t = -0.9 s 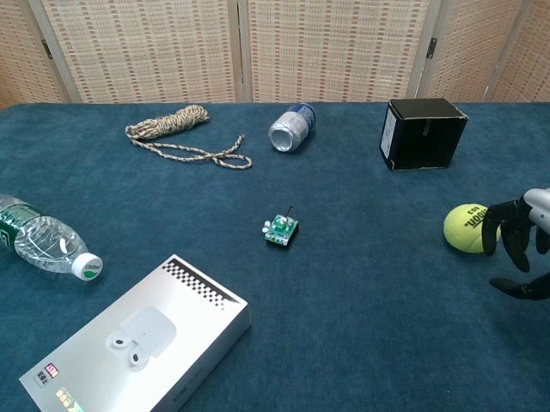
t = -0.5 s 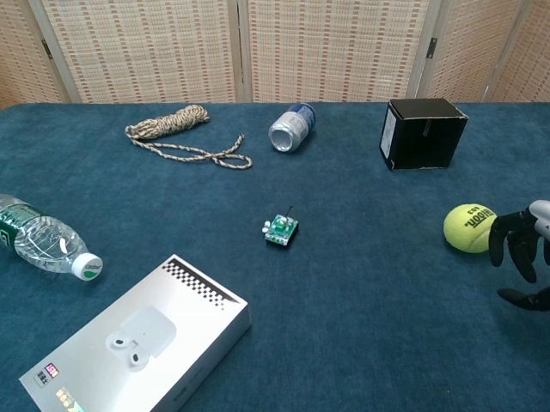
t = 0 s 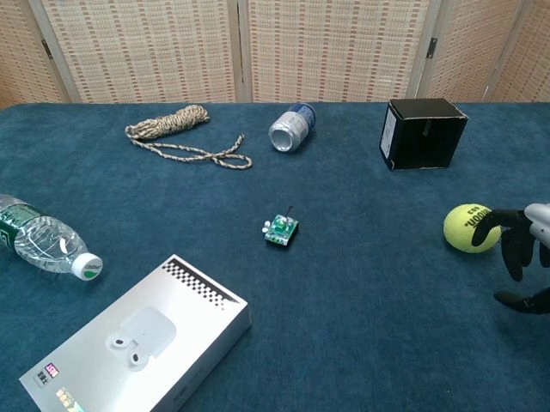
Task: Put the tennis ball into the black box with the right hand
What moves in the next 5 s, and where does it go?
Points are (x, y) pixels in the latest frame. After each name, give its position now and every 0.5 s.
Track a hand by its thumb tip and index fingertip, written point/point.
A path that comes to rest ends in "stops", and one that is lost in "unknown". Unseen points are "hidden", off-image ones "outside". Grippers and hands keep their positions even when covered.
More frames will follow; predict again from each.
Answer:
yellow tennis ball: (472, 228) (472, 228) (467, 223) (460, 209) (453, 192) (437, 176) (431, 169) (421, 164) (418, 161) (418, 161) (431, 164)
right robot hand: (495, 295)/(517, 280) (494, 295)/(511, 276) (476, 287)/(491, 268) (460, 263)/(475, 247) (451, 235)/(468, 222) (431, 212)/(446, 199) (434, 197)/(449, 183) (428, 194)/(443, 183) (425, 188)/(442, 177) (424, 187)/(434, 171) (421, 197)/(423, 177)

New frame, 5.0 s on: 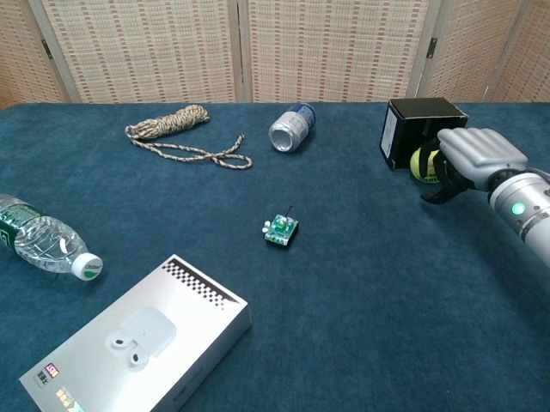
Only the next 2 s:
yellow tennis ball: (431, 164) (436, 157) (419, 143) stops
right robot hand: (421, 197)/(423, 177) (420, 203)/(420, 181) (417, 205)/(404, 161) (419, 200)/(403, 150) (413, 199)/(407, 152)

